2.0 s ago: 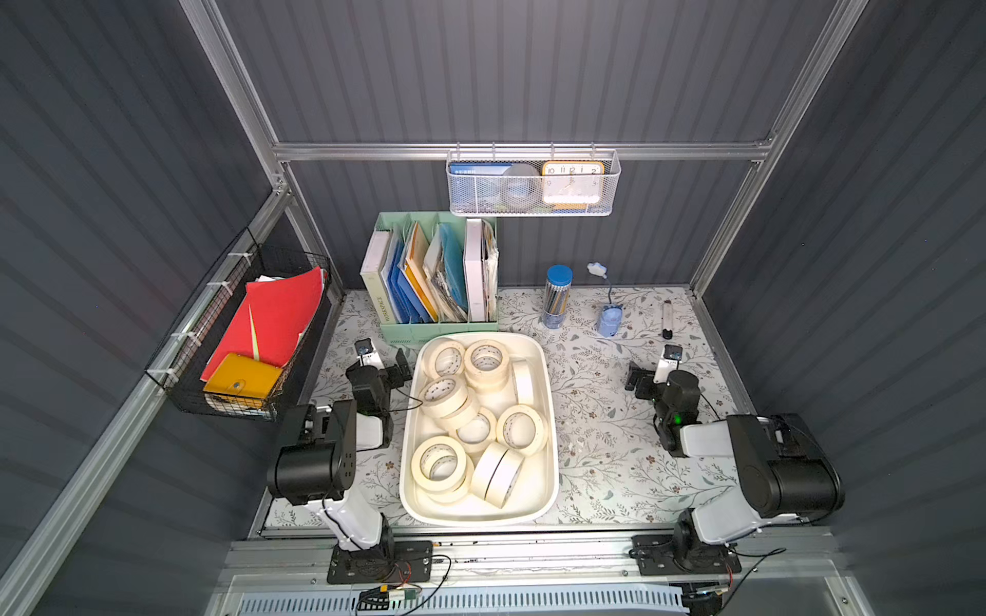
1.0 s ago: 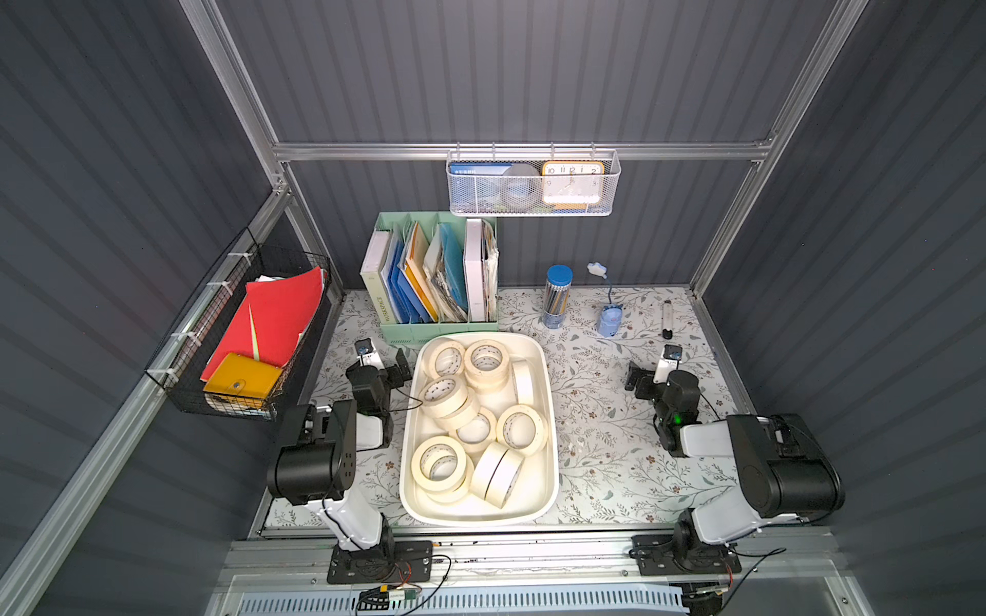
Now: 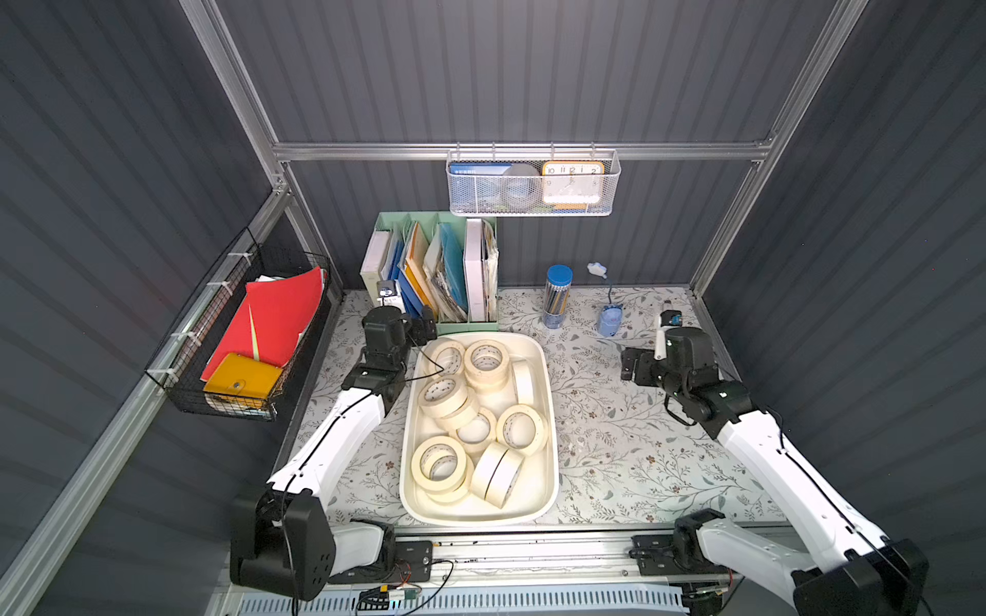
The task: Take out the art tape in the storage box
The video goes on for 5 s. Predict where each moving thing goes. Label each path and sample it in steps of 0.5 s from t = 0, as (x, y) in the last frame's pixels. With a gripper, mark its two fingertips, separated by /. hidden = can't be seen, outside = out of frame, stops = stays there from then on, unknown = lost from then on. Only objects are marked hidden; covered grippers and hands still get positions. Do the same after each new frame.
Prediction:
cream masking tape roll: (447, 360) (447, 360) (447, 360) (447, 360) (449, 360) (453, 359) (483, 347) (507, 339) (509, 348) (512, 349) (525, 355)
left gripper: (431, 319)/(434, 337) (447, 330)/(447, 353) (447, 350)/(442, 367) (454, 352)/(447, 367) (458, 351)/(451, 365) (461, 348)/(453, 362) (484, 337)/(477, 352) (503, 329)/(497, 345) (507, 336)/(499, 350) (510, 335)/(503, 353) (518, 330)/(513, 361)
right gripper: (624, 350)/(622, 379) (596, 371)/(601, 402) (595, 370)/(599, 400) (595, 371)/(599, 401) (593, 372)/(598, 403) (590, 374)/(595, 405) (549, 361)/(554, 390) (518, 348)/(522, 377) (525, 341)/(528, 367) (520, 343)/(523, 364) (534, 346)/(537, 362)

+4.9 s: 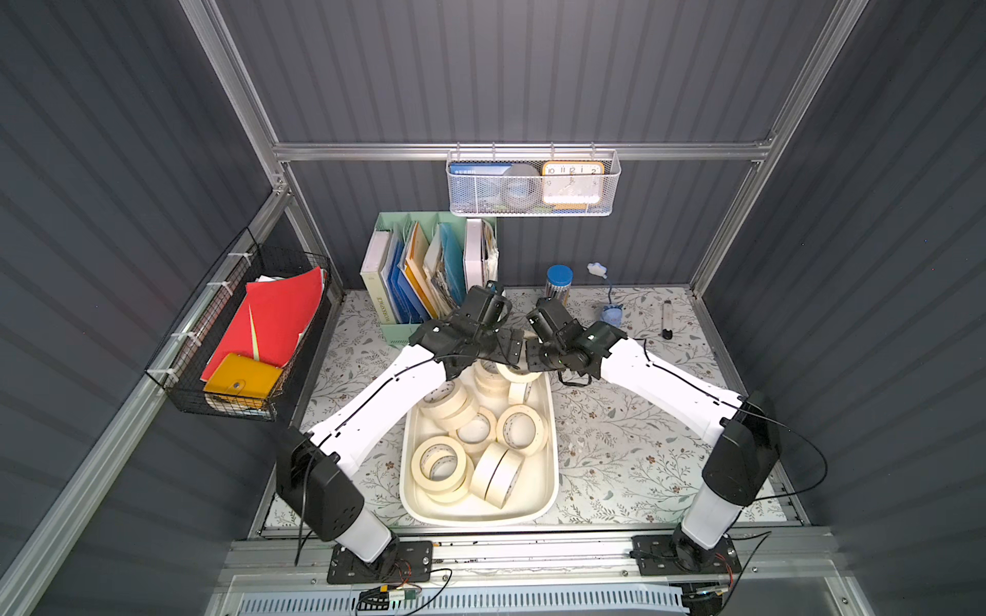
cream masking tape roll: (518, 357) (581, 348) (654, 360) (690, 360) (689, 360) (689, 360) (689, 360) hidden hidden (689, 360) (689, 360)
cream masking tape roll: (495, 365) (495, 365) (495, 365) (495, 365) (495, 365) (495, 365) (495, 365) (495, 365) (494, 364) (492, 344) (506, 338)
left gripper: (521, 333)/(516, 362) (497, 325)/(493, 358) (471, 344)/(471, 374) (457, 352)/(458, 382) (459, 351)/(460, 381) (462, 346)/(463, 375) (475, 340)/(477, 367) (485, 345)/(485, 367) (488, 347)/(488, 367) (486, 332)/(485, 348) (501, 329)/(498, 345)
right gripper: (527, 348)/(530, 365) (589, 338)/(591, 354) (663, 349)/(663, 363) (700, 348)/(698, 363) (698, 348)/(697, 363) (697, 341)/(691, 362) (670, 333)/(664, 357) (616, 354)/(612, 379) (581, 365)/(578, 394) (538, 338)/(536, 364) (518, 330)/(518, 352)

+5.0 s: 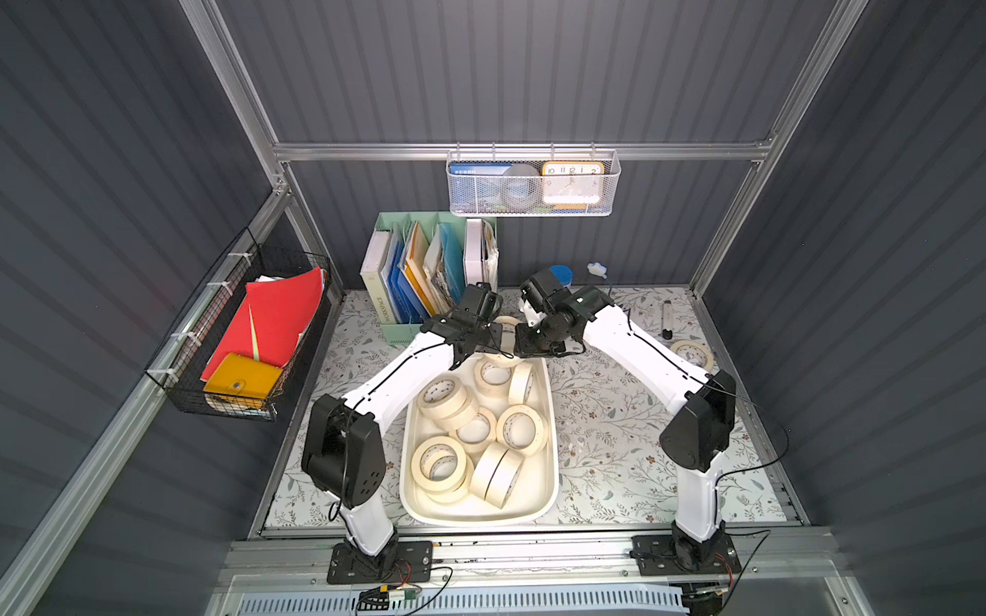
cream masking tape roll: (505, 337) (510, 343) (540, 341) (603, 344) (644, 359) (657, 362) stops
cream masking tape roll: (444, 396) (444, 396) (444, 396) (444, 396) (444, 396) (444, 396) (444, 396) (444, 396) (444, 396) (449, 395) (473, 390)
left gripper: (501, 330)/(498, 345) (506, 328)/(503, 352) (507, 322)/(504, 352) (488, 331)/(488, 362) (469, 352)/(471, 381) (467, 356)/(469, 385) (468, 357)/(470, 386) (475, 365)/(476, 395) (474, 373)/(474, 397) (473, 374)/(472, 395) (489, 382)/(487, 400)
right gripper: (518, 330)/(518, 353) (520, 330)/(521, 350) (548, 326)/(550, 343) (612, 330)/(613, 345) (654, 345)/(655, 361) (661, 345)/(662, 362) (647, 330)/(645, 351) (607, 345)/(604, 372) (595, 355)/(592, 383) (596, 353)/(593, 381) (576, 348)/(571, 374)

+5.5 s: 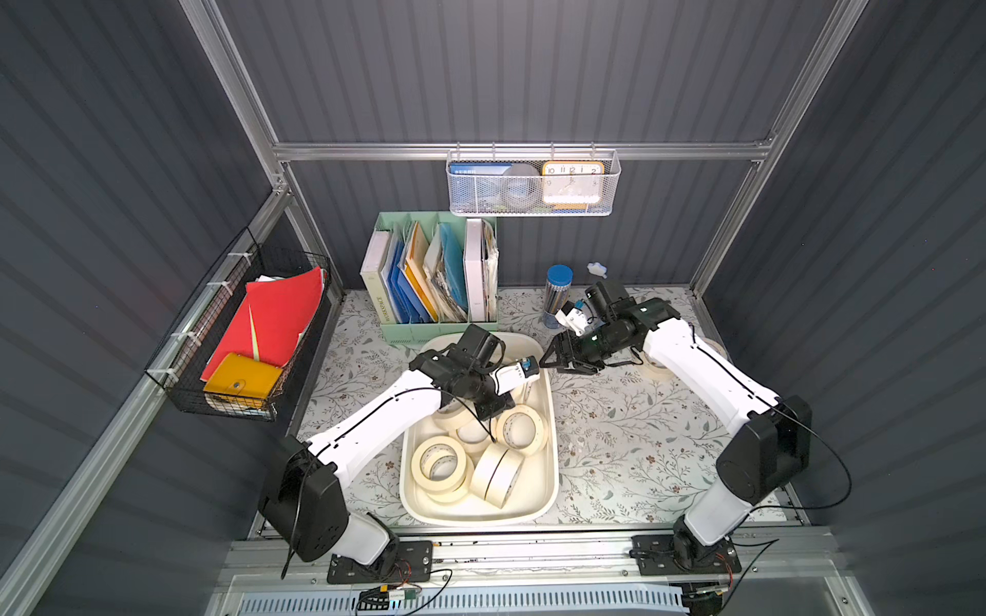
cream masking tape roll: (502, 385) (509, 386) (510, 387) (510, 387) (510, 387) (520, 375) (559, 360) (609, 365) (612, 360) stops
left gripper: (510, 391)/(507, 407) (515, 399)/(512, 414) (516, 400)/(513, 416) (516, 400)/(513, 416) (516, 400)/(513, 417) (527, 374)/(527, 405) (503, 349)/(508, 387) (470, 356)/(468, 388) (450, 367)/(454, 396) (440, 376)/(448, 402) (446, 383)/(452, 406)
right gripper: (552, 342)/(542, 365) (526, 351)/(531, 377) (524, 354)/(530, 380) (516, 356)/(525, 380) (521, 362)/(525, 380) (531, 361)/(533, 377) (576, 341)/(575, 357) (619, 346)/(621, 362) (622, 343)/(624, 358) (623, 337)/(623, 356) (618, 337)/(616, 362)

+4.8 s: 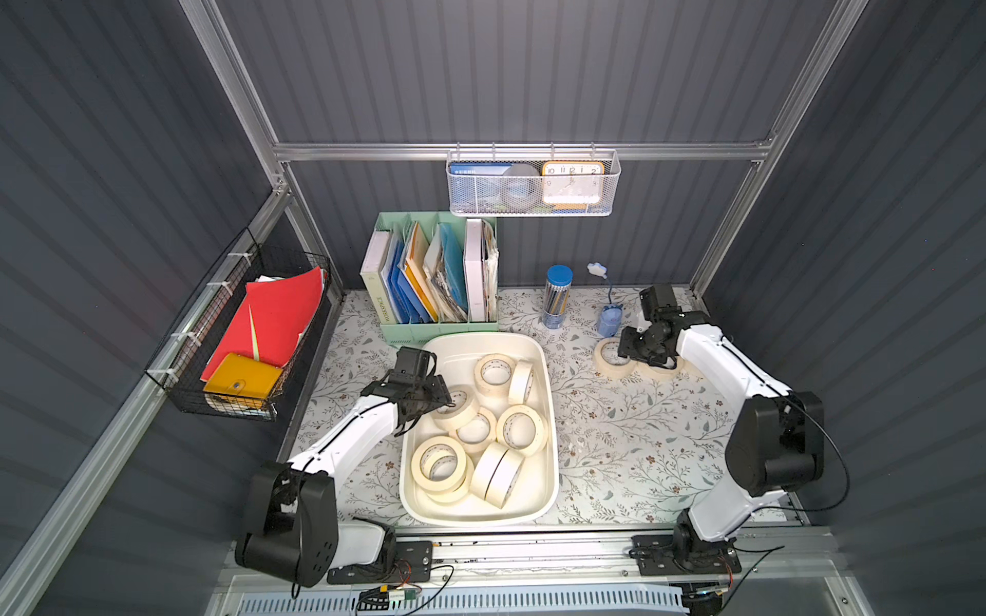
cream masking tape roll: (456, 408) (458, 407) (460, 393) (467, 368) (486, 363) (490, 367) (496, 366) (523, 361) (648, 381) (701, 409) (712, 402)
left gripper: (444, 379)/(451, 405) (449, 390)/(452, 408) (453, 383)/(454, 398) (461, 361)/(460, 376) (480, 356)/(479, 372) (484, 358)/(482, 375) (488, 348)/(486, 372) (491, 330)/(491, 363) (503, 337)/(503, 367) (514, 344)/(513, 374) (516, 349)/(513, 379)
right gripper: (622, 331)/(619, 356) (612, 346)/(610, 372) (585, 355)/(585, 382) (540, 355)/(542, 383) (505, 351)/(508, 377) (499, 350)/(503, 371) (506, 350)/(510, 367) (536, 345)/(538, 362) (661, 367)/(658, 383) (711, 394)/(711, 409) (719, 389)/(720, 404)

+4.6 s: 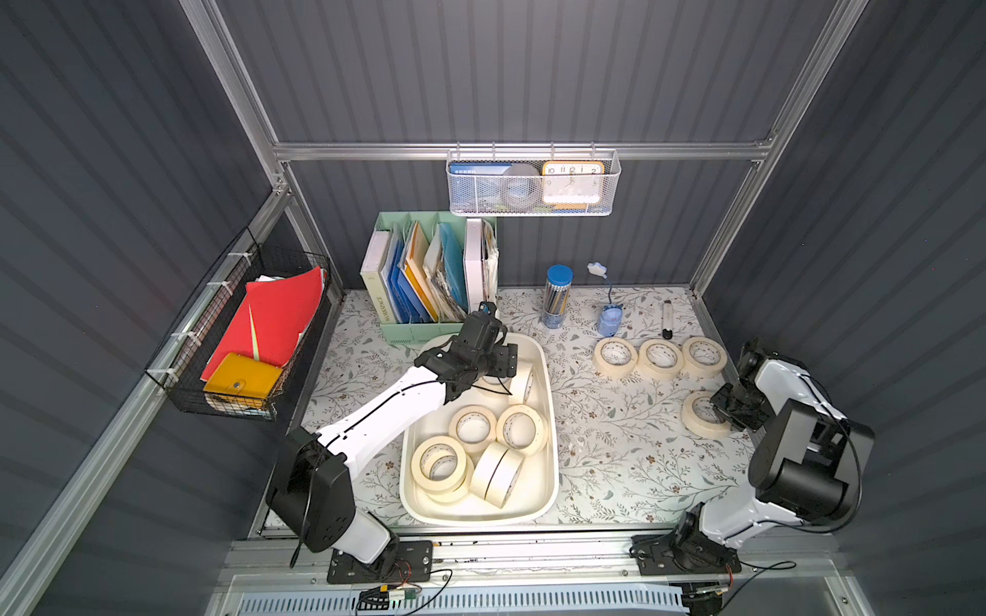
cream masking tape roll: (522, 382) (522, 382) (522, 382) (522, 382) (522, 382) (522, 379) (510, 365) (510, 354) (514, 350) (555, 361) (624, 379)
left gripper: (516, 345)/(515, 376) (516, 350)/(513, 380) (519, 351)/(516, 382) (545, 368)/(539, 397) (539, 377)/(529, 396) (533, 375)/(523, 392) (511, 364)/(504, 380) (506, 356)/(499, 370) (509, 351)/(500, 366) (502, 346)/(496, 366) (491, 343)/(490, 369)
right gripper: (716, 399)/(718, 414) (719, 387)/(721, 402) (726, 377)/(727, 400) (666, 365)/(658, 391) (636, 370)/(630, 396) (603, 364)/(596, 387) (562, 345)/(555, 369) (536, 334)/(530, 353) (530, 336)/(525, 350) (569, 349)/(566, 362) (635, 366)/(634, 381)

